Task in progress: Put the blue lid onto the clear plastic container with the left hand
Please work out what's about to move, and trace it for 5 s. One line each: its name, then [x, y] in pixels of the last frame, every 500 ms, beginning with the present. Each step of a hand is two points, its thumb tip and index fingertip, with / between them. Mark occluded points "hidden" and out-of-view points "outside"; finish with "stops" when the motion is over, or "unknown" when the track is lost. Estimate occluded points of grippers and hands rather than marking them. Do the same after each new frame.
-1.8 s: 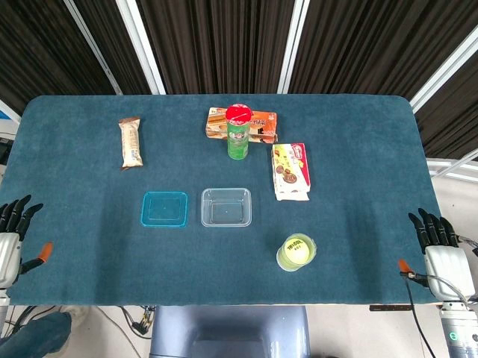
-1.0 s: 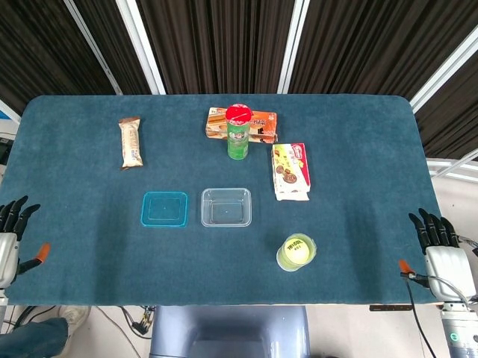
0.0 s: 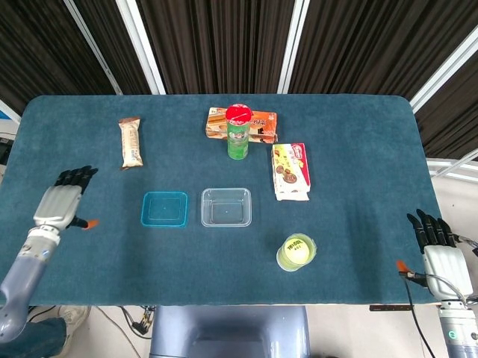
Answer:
blue plastic lid: [164, 209] [164, 209] [164, 209] [164, 209] [164, 209] [164, 209] [164, 209] [163, 207] [162, 205] [167, 198] [185, 191]
left robot hand: [98, 222]/[97, 169] [137, 214]/[143, 166] [150, 225]/[161, 179] [156, 229]/[169, 184] [161, 231]/[175, 187] [164, 231]/[178, 187] [164, 230]/[177, 186] [164, 227]/[176, 183] [163, 225]/[175, 181] [168, 220]/[179, 174] [185, 214]/[198, 165]
right robot hand: [397, 261]/[408, 214] [398, 261]/[409, 215] [400, 260]/[411, 214] [401, 260]/[412, 214] [401, 260]/[413, 214] [401, 260]/[413, 213] [402, 260]/[414, 213] [402, 260]/[414, 213] stops

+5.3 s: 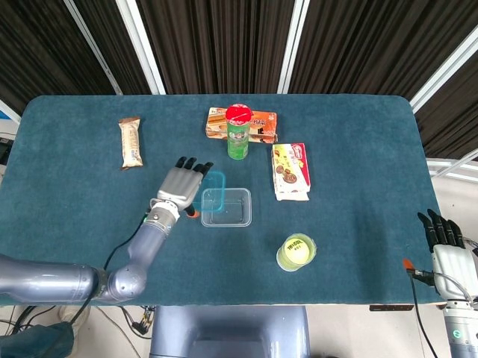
blue plastic lid: [200, 191] [217, 200] [223, 204] [226, 207] stops
left robot hand: [199, 214]/[213, 163] [217, 222]/[229, 174] [222, 225]/[234, 178] [226, 228]/[238, 181] stops

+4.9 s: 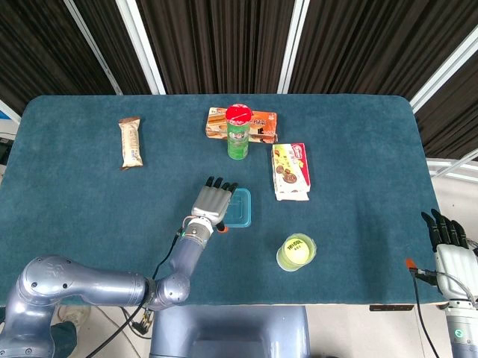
left robot hand: [227, 230]/[238, 183] [226, 230]/[239, 184] [225, 233]/[242, 187] [231, 212]/[243, 187] [234, 198]/[240, 189] [236, 192]/[238, 188] [237, 190]/[239, 187] [238, 193]/[240, 190] [237, 197]/[239, 194] [242, 197]/[244, 194] [244, 198]/[246, 195]

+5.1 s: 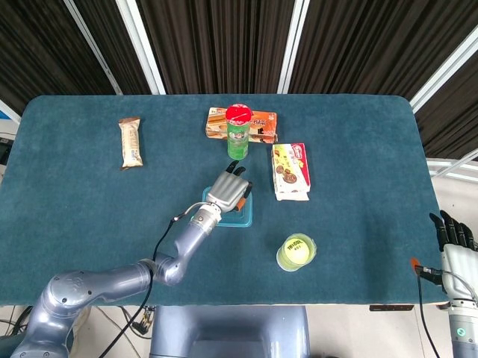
left robot hand: [244, 198]/[246, 195] [244, 198]/[246, 195] [246, 199]/[248, 196] [252, 217]/[255, 214] [250, 225]/[253, 222] [243, 224]/[246, 222] stops

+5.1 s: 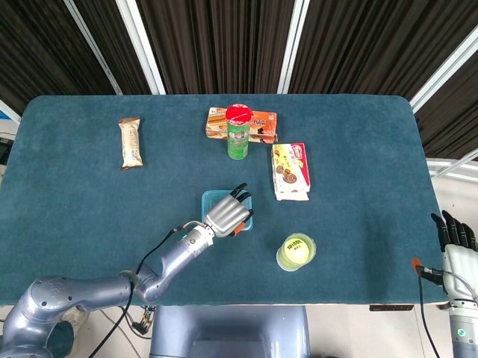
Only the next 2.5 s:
left robot hand: [244, 223]/[246, 221] [242, 222]/[244, 219] [240, 220]/[242, 218] [240, 213]/[242, 210] [176, 195]/[188, 161] [78, 214]/[70, 170]
right robot hand: [414, 258]/[432, 214] [414, 258]/[432, 214] [413, 258]/[431, 213] [414, 258]/[432, 213] [413, 259]/[430, 214] [408, 259]/[421, 214]

